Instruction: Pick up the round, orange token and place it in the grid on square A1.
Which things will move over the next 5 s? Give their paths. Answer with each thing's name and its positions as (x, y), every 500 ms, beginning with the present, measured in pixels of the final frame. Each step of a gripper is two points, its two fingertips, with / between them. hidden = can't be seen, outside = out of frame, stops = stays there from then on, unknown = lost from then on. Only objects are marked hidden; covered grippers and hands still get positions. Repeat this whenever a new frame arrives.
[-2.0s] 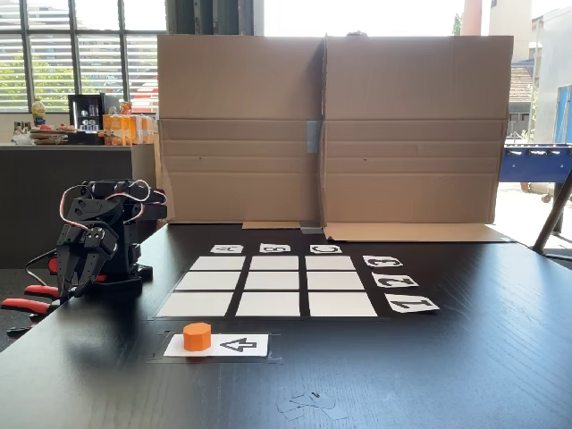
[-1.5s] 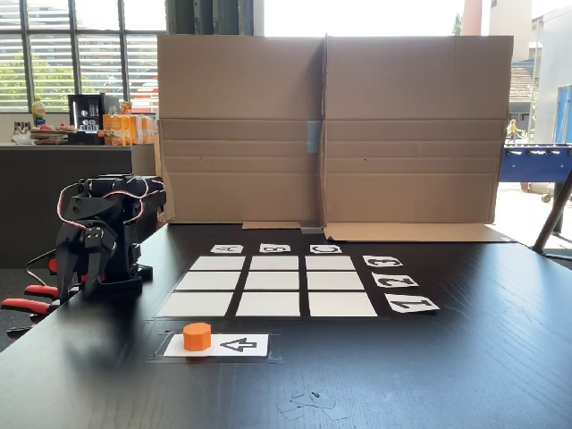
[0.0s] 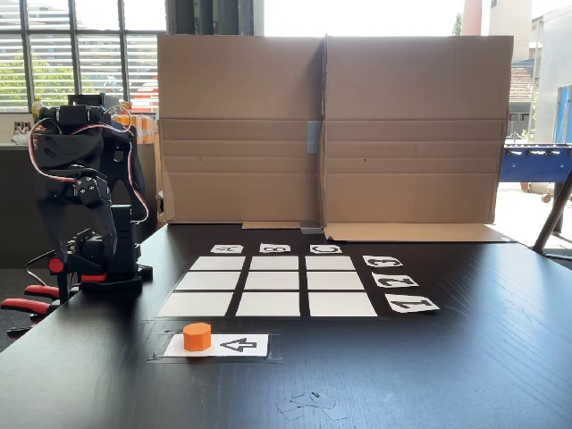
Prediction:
orange token: (197, 337) (197, 337) (197, 337) (197, 337) (197, 337) (197, 337) (197, 337) (197, 337) (196, 337) (192, 335) (191, 322)
black robot gripper: (65, 262)/(112, 258) (108, 278)/(161, 270) (147, 289)/(199, 277) (156, 315)/(209, 303) (167, 331)/(220, 316) (174, 337)/(227, 322) (175, 344)/(227, 330) (176, 347)/(227, 334) (176, 349)/(219, 339) (176, 346)/(211, 340) (175, 334)/(210, 328)

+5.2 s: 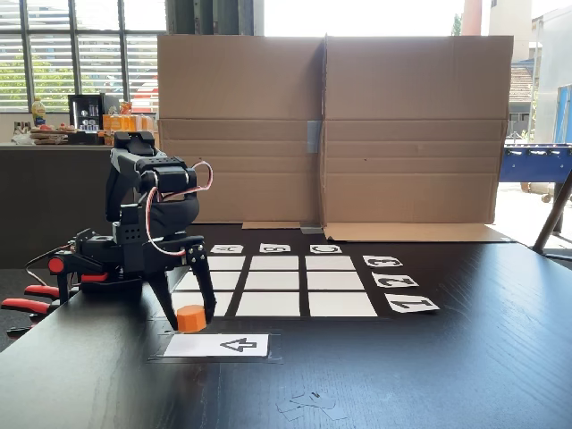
orange token: (190, 318) (176, 258) (170, 228) (172, 246) (179, 273) (186, 288) (187, 295) stops
black robot gripper: (175, 330)/(209, 324) (161, 268)/(195, 262) (156, 238)/(188, 232) (160, 255)/(188, 250) (166, 282)/(194, 276) (174, 297)/(201, 290) (176, 303)/(203, 297) (177, 305)/(204, 299) (178, 306)/(207, 298) (177, 309)/(215, 295) (176, 311)/(223, 291)

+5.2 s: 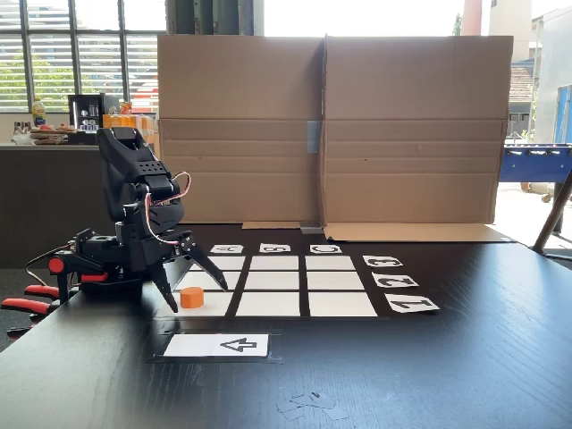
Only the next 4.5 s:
black robot gripper: (176, 312)/(226, 290) (147, 276)/(193, 257) (118, 240)/(160, 225) (91, 250)/(120, 240) (63, 271)/(78, 269) (54, 285)/(62, 284) (58, 294)/(65, 291) (62, 301)/(67, 297) stops

